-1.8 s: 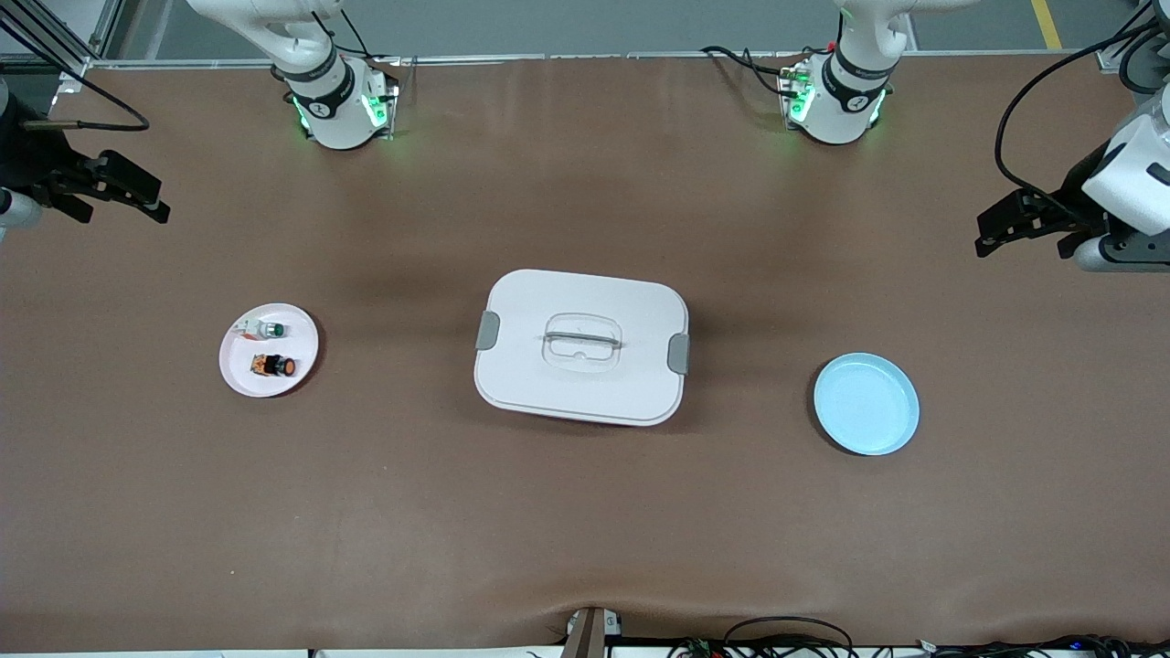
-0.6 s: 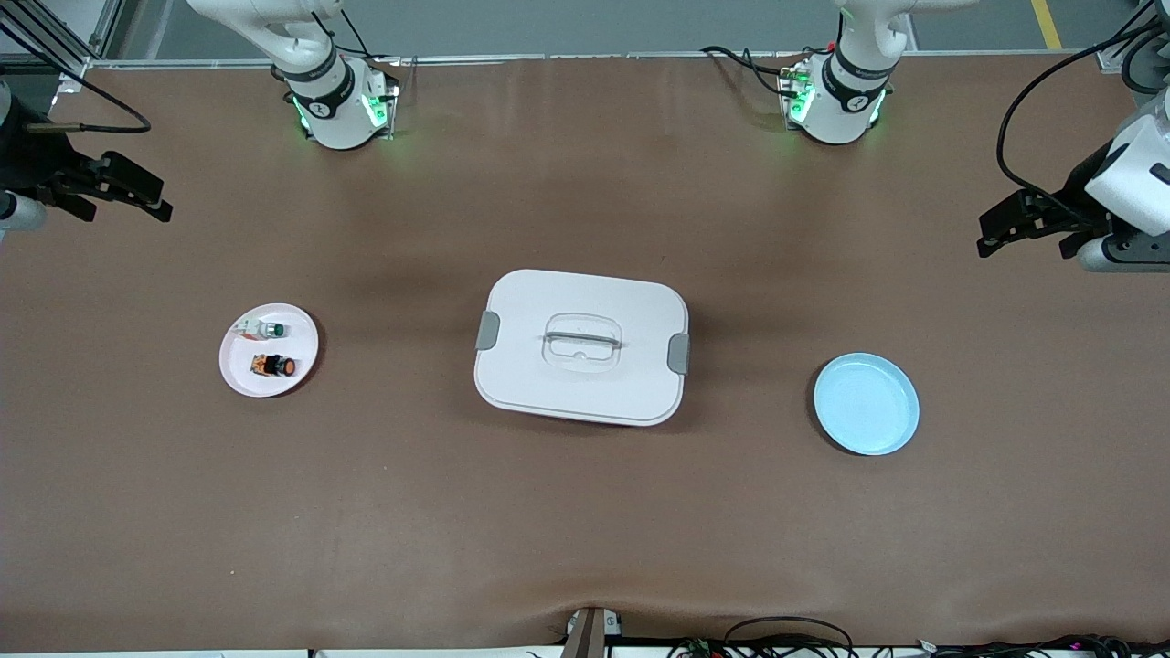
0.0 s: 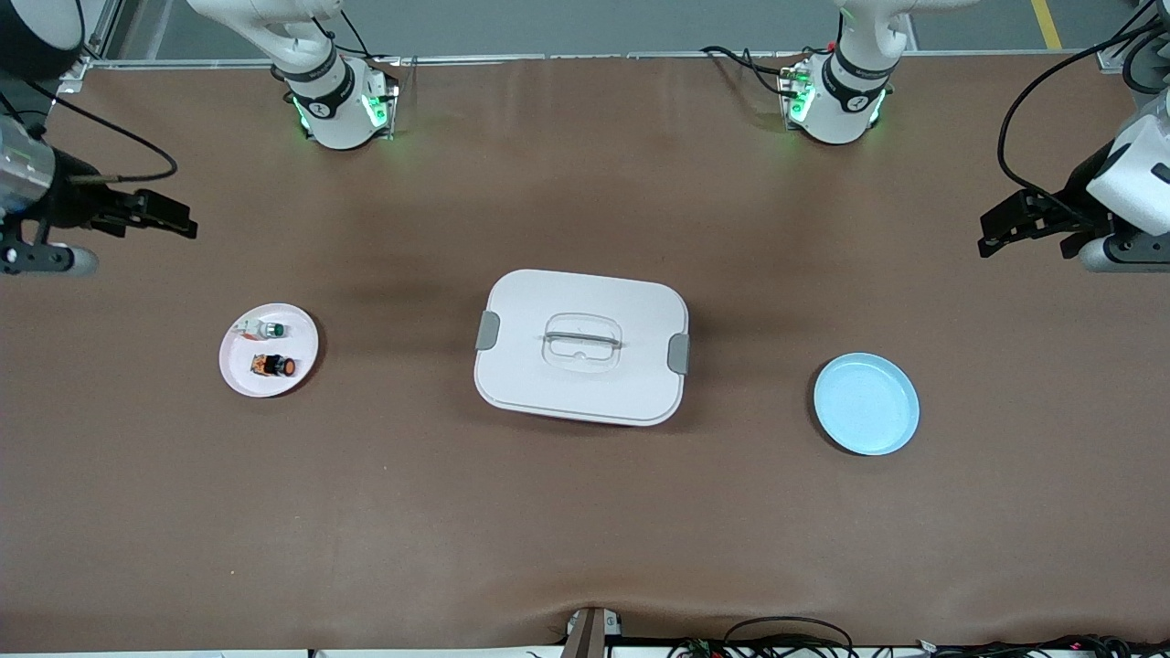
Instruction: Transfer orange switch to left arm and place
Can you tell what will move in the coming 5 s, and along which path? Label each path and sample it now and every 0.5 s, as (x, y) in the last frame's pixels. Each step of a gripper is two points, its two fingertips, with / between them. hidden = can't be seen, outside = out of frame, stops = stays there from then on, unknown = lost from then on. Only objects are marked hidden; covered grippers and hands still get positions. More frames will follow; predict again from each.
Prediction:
robot's right gripper: (128, 231)/(194, 232) (151, 262)/(211, 265) (152, 274)/(210, 279) (178, 308)/(231, 314) (196, 327)/(245, 334) (205, 343)/(253, 351) (221, 356)/(266, 365) (236, 359)/(279, 367) (243, 363)/(286, 369) stops

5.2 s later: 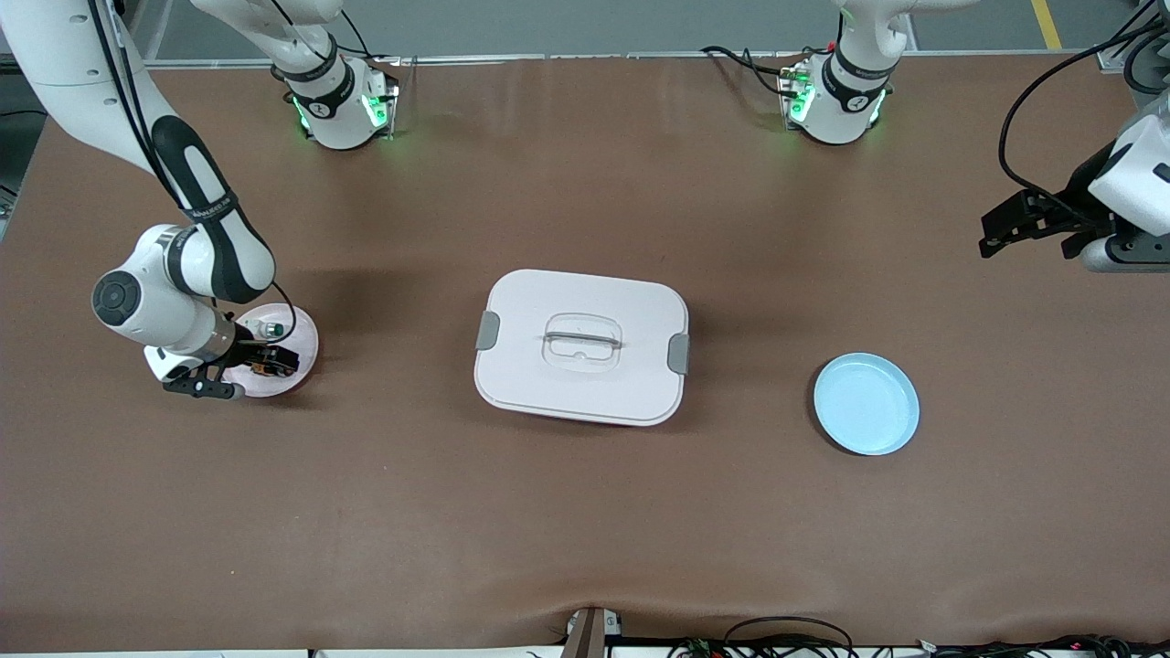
orange and black switch: (272, 366) (272, 366) (271, 363) (268, 361) (268, 360) (276, 355) (292, 339) (323, 320) (358, 301) (396, 286) (452, 297)
robot's left gripper: (985, 251)/(1060, 252) (985, 251)/(1060, 252) (985, 251)/(1060, 252) (985, 252)/(1060, 252) (985, 252)/(1060, 252) (977, 246)/(1052, 250) (940, 224)/(1002, 237) (894, 211)/(941, 233) (835, 234)/(876, 260) (740, 265)/(783, 292) (653, 278)/(698, 307)
robot's right gripper: (249, 361)/(292, 367) (248, 361)/(290, 366) (247, 361)/(288, 365) (244, 360)/(277, 362) (246, 361)/(278, 362) (256, 352)/(287, 357) (268, 330)/(297, 339) (307, 301)/(334, 317) (357, 278)/(379, 307) (400, 264)/(412, 305) (456, 277)/(457, 323)

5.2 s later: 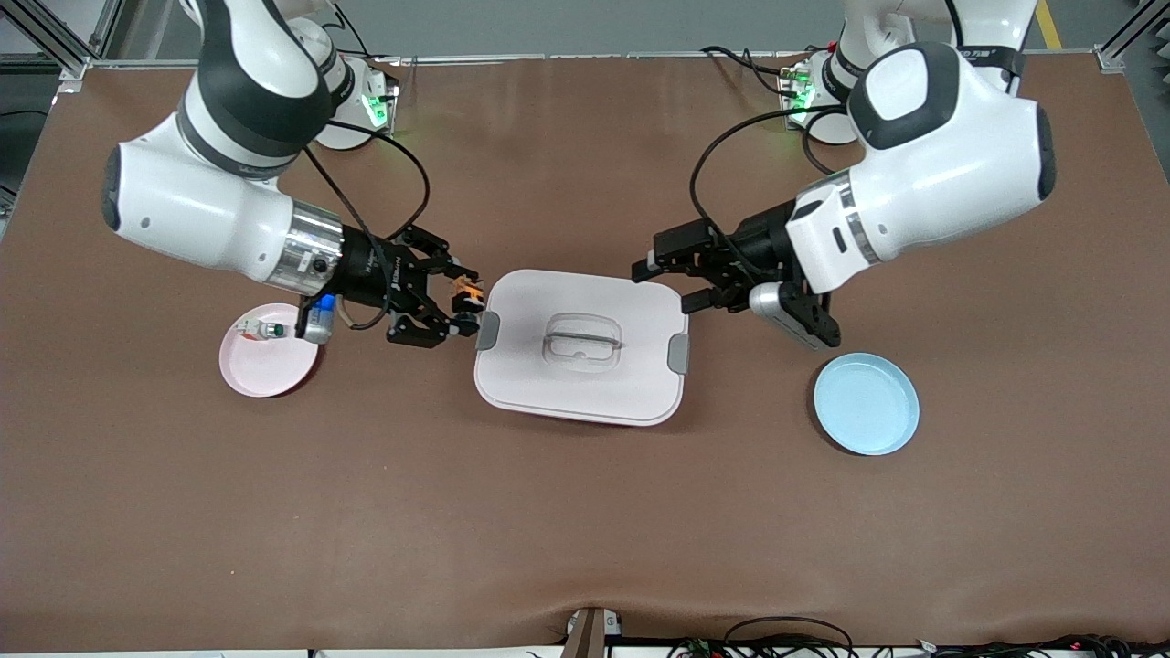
orange and black switch: (470, 300) (517, 307) (558, 297) (572, 295) (576, 312) (580, 325) (578, 325) (606, 321) (703, 306) (829, 275) (898, 273)
robot's left gripper: (634, 275)/(679, 304) (572, 267)/(620, 296) (556, 270)/(605, 300) (565, 288)/(613, 314) (564, 302)/(592, 317) (570, 314)/(588, 324) (564, 309)/(582, 319) (584, 308)/(602, 318) (680, 288)/(701, 300) (815, 264)/(837, 273) (922, 255)/(941, 252)
robot's right gripper: (476, 282)/(475, 329) (527, 294)/(524, 344) (574, 276)/(572, 326) (586, 271)/(583, 321) (588, 287)/(584, 337) (596, 302)/(591, 352) (590, 296)/(584, 362) (572, 297)/(568, 364) (523, 306)/(531, 369) (437, 311)/(469, 359) (342, 316)/(388, 344)

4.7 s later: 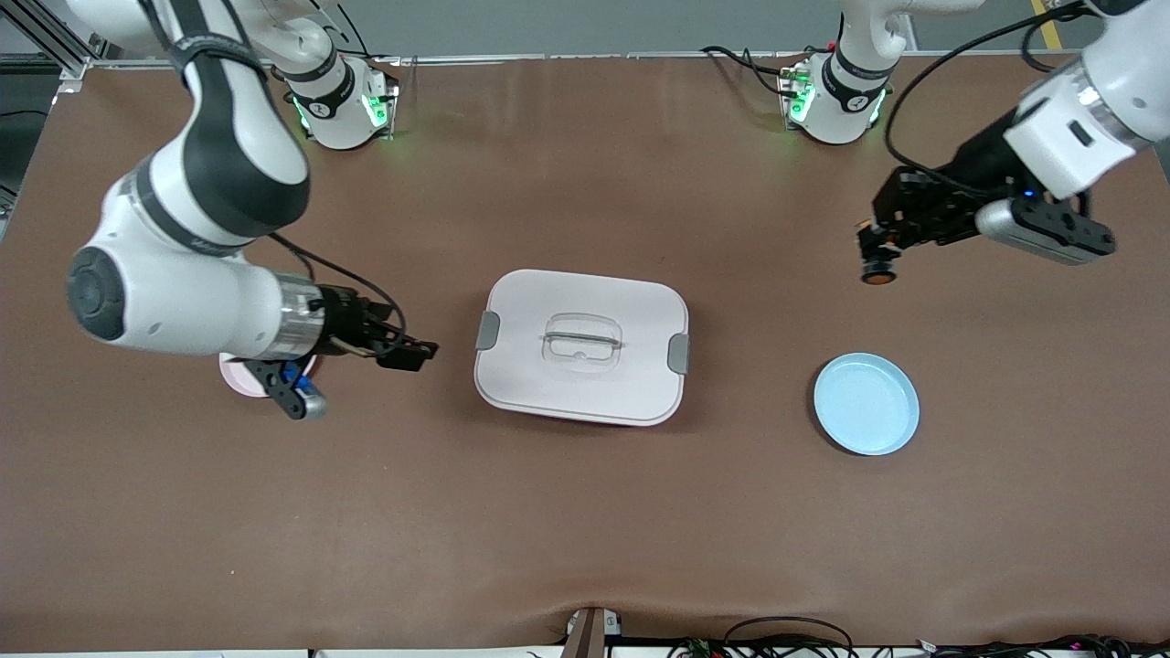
orange and black switch: (876, 258) (917, 285) (958, 312) (929, 347) (905, 378) (887, 385) (878, 388) stops
robot's left gripper: (860, 243)/(881, 250) (934, 274)/(949, 262) (958, 326)/(962, 306) (930, 358)/(931, 339) (905, 389)/(905, 370) (886, 396)/(886, 378) (871, 399)/(871, 381) (867, 401)/(867, 384) (867, 402)/(868, 385) (874, 422)/(876, 378) (887, 426)/(896, 377)
robot's right gripper: (393, 314)/(435, 349) (309, 316)/(360, 337) (231, 310)/(288, 315) (180, 301)/(242, 303) (158, 293)/(224, 297) (149, 294)/(215, 297) (119, 295)/(182, 295) (125, 297)/(188, 295) (124, 296)/(187, 294) (120, 295)/(182, 295) (102, 289)/(162, 290)

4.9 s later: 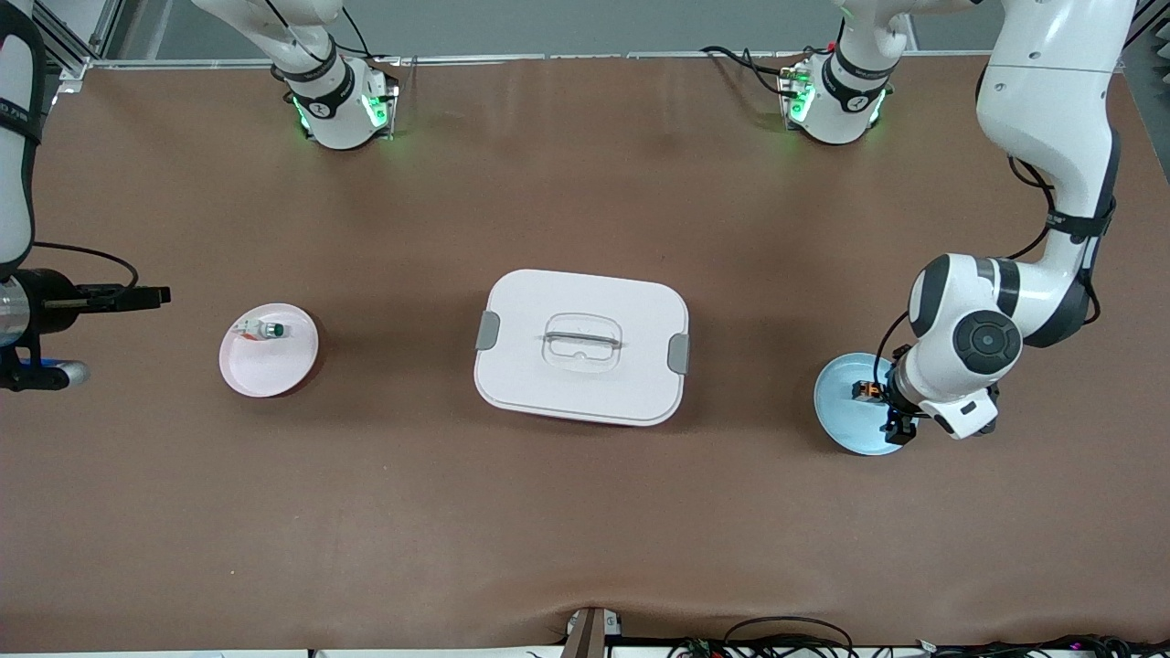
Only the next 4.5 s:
robot's left gripper: (886, 429)/(890, 379) (880, 414)/(910, 374) (863, 395)/(915, 382) (863, 391)/(917, 387) (901, 388)/(959, 383) (939, 352)/(1003, 352) (952, 305)/(1019, 303) (981, 252)/(1054, 250) (994, 245)/(1070, 243) (995, 244)/(1071, 243)
robot's right gripper: (107, 292)/(166, 293) (77, 275)/(141, 275) (52, 256)/(122, 255) (51, 240)/(123, 238) (75, 234)/(147, 233) (65, 234)/(140, 233) (63, 231)/(137, 230) (68, 219)/(143, 218) stops

